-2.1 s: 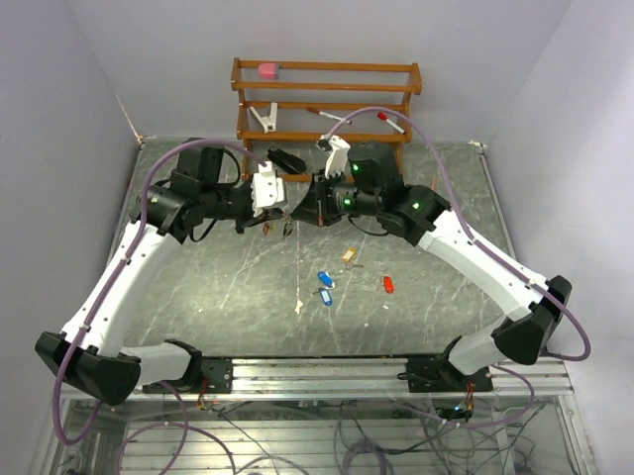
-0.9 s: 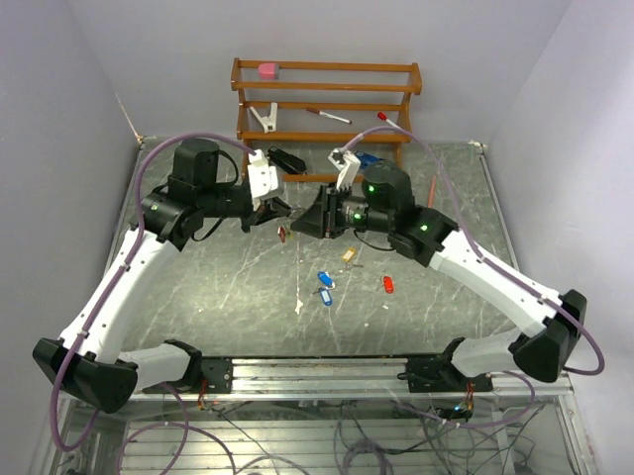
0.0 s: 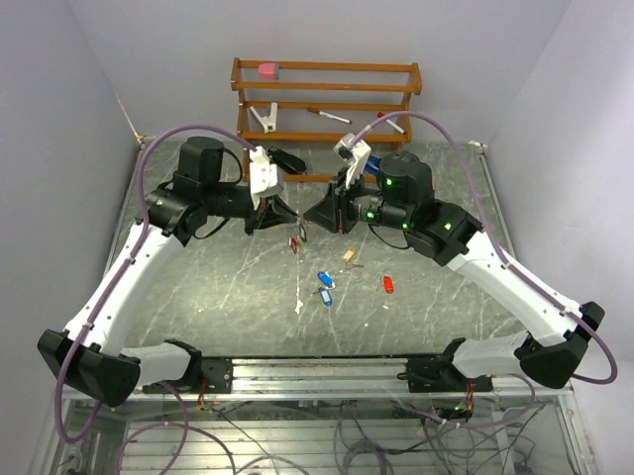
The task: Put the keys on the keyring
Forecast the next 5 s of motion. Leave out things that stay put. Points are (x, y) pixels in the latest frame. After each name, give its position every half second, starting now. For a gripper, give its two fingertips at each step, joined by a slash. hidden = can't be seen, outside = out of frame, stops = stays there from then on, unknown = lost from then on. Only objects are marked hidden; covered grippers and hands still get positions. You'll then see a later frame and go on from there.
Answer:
large metal keyring with tagged keys: (291, 227) (290, 230) (290, 230) (291, 230) (291, 228) (301, 242) (320, 269) (312, 260) (318, 251) (314, 237) (306, 235)
robot's left gripper: (297, 218)/(297, 218) (298, 221)/(298, 221) (299, 222)/(299, 222) (300, 222)/(300, 222) (299, 222)/(299, 222) (294, 223)/(294, 226) (290, 227)/(290, 235) (296, 221)/(297, 232) (308, 229)/(309, 239) (304, 224)/(307, 230) (309, 222)/(310, 223)
robot's right gripper: (304, 214)/(307, 212) (296, 218)/(298, 216) (297, 217)/(302, 211) (295, 214)/(299, 210) (296, 214)/(296, 213) (295, 219)/(296, 218) (315, 239)/(317, 239) (321, 245)/(323, 245) (315, 234)/(316, 234) (312, 216)/(314, 216) (309, 213)/(311, 213)

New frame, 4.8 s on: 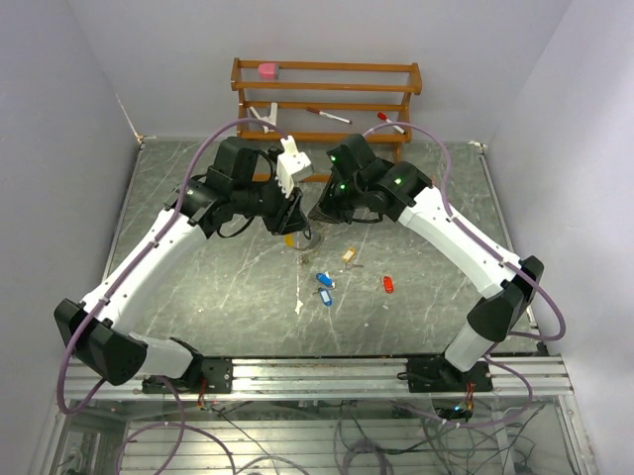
large metal keyring with tagged keys: (306, 236) (305, 233) (304, 231) (303, 230) (306, 229) (306, 235) (303, 233) (305, 226) stops
robot's left gripper: (307, 221)/(310, 227) (310, 223)/(310, 223) (307, 223)/(307, 223) (305, 223)/(305, 223) (301, 220)/(301, 220) (293, 217)/(293, 217) (291, 207)/(295, 213) (299, 209)/(303, 217) (307, 204)/(310, 211) (306, 203)/(309, 209) (303, 204)/(304, 208)
robot's right gripper: (311, 215)/(312, 216) (309, 210)/(310, 210) (309, 209)/(310, 209) (308, 207)/(309, 208) (305, 212)/(306, 213) (309, 223)/(310, 224) (309, 214)/(310, 215) (311, 201)/(312, 202) (309, 202)/(309, 203) stops

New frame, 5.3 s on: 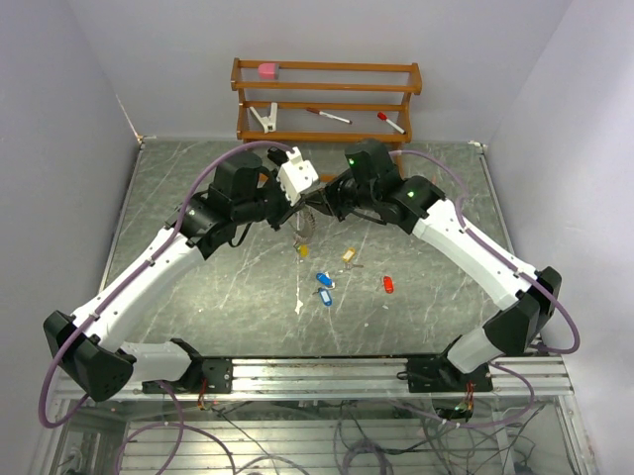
large metal keyring with tagged keys: (304, 226) (302, 224) (301, 225) (298, 230) (296, 239) (298, 244) (301, 250) (301, 258) (307, 264) (312, 268) (313, 269)
robot's left gripper: (303, 202)/(305, 206) (302, 203)/(302, 203) (301, 203)/(301, 203) (299, 211)/(299, 211) (295, 219)/(295, 219) (299, 223)/(299, 223) (303, 231)/(303, 231) (305, 241)/(305, 241) (309, 245)/(309, 245) (316, 247)/(316, 247) (318, 248)/(318, 248)
robot's right gripper: (304, 199)/(304, 200) (303, 199)/(303, 200) (303, 199)/(303, 200) (302, 201)/(304, 205) (313, 188)/(318, 195) (334, 198)/(340, 197) (315, 219)/(319, 212) (317, 243)/(319, 235) (317, 250)/(319, 241) stops

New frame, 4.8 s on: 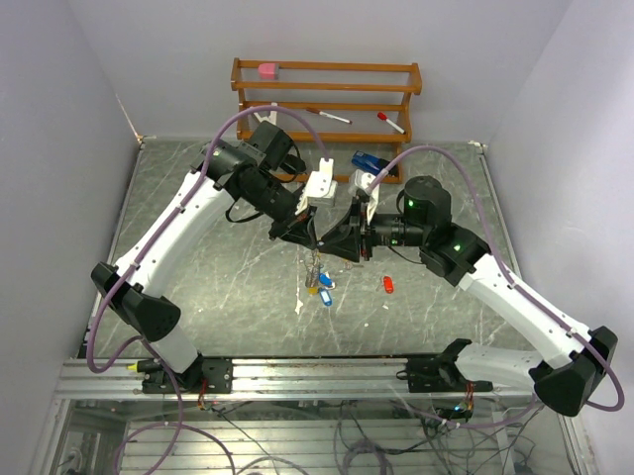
large metal keyring with tagged keys: (313, 269) (314, 269) (314, 269) (312, 266) (320, 250) (327, 235) (321, 229) (323, 229) (329, 217) (331, 211) (338, 206)
robot's left gripper: (318, 248)/(318, 248) (318, 248)/(318, 248) (318, 247)/(318, 247) (320, 240)/(319, 243) (327, 210)/(327, 219) (329, 174)/(331, 183) (333, 181)/(336, 191) (330, 181)/(334, 193) (328, 169)/(332, 181) (329, 164)/(334, 178) (332, 172)/(337, 186)
robot's right gripper: (319, 248)/(321, 240) (318, 249)/(319, 242) (317, 247)/(317, 245) (317, 245)/(317, 244) (326, 229)/(326, 228) (331, 211)/(332, 210) (328, 201)/(329, 200) (330, 198)/(330, 197) (336, 185)/(337, 184) (337, 179)/(338, 178) (342, 170)/(343, 170)

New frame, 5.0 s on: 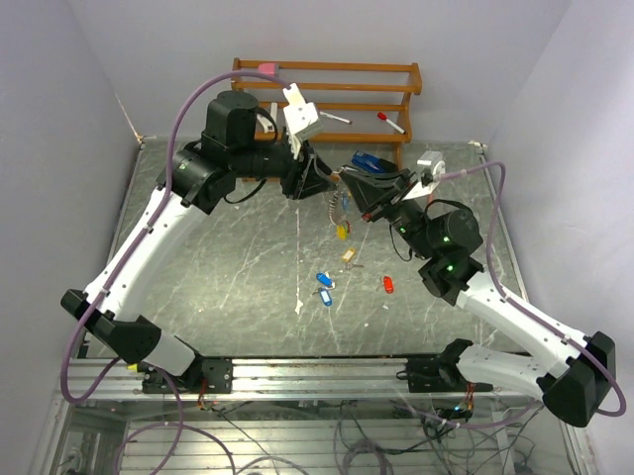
large metal keyring with tagged keys: (338, 206) (337, 208) (326, 208) (329, 214) (332, 211) (329, 210) (326, 211) (326, 212) (326, 213) (325, 220) (308, 227)
robot's left gripper: (332, 172)/(336, 186) (319, 150)/(326, 164) (325, 158)/(330, 172) (329, 163)/(332, 177) (318, 156)/(323, 173) (326, 172)/(326, 186) (325, 174)/(326, 185) (326, 177)/(326, 184) (327, 180)/(327, 180) (326, 184)/(326, 184) (309, 198)/(309, 198)
robot's right gripper: (342, 170)/(343, 170) (341, 171)/(342, 170) (334, 177)/(335, 176) (332, 178)/(332, 177) (334, 178)/(335, 177) (334, 176)/(334, 175) (329, 178)/(330, 177) (329, 178)/(330, 177) (329, 179)/(330, 178) (331, 183)/(333, 178) (338, 183)/(345, 169)

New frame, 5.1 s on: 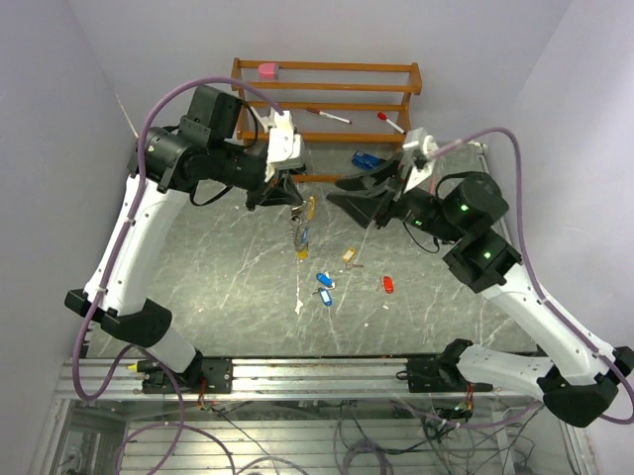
large metal keyring with tagged keys: (301, 229) (299, 242) (298, 243) (302, 245) (303, 243) (306, 237) (304, 229) (330, 226) (326, 224) (318, 224) (315, 224)
robot's left gripper: (303, 202)/(303, 202) (302, 213)/(302, 213) (302, 215)/(302, 215) (304, 216)/(304, 216) (304, 216)/(304, 216) (311, 201)/(311, 206) (323, 187)/(323, 193) (314, 172)/(315, 178) (320, 176)/(321, 183) (317, 180)/(318, 185) (318, 192)/(318, 197)
robot's right gripper: (329, 192)/(335, 180) (309, 214)/(312, 208) (306, 217)/(309, 211) (302, 220)/(304, 215) (301, 220)/(302, 219) (314, 211)/(315, 210) (313, 198)/(314, 197) (330, 194)/(331, 193) (320, 194)/(320, 193) stops

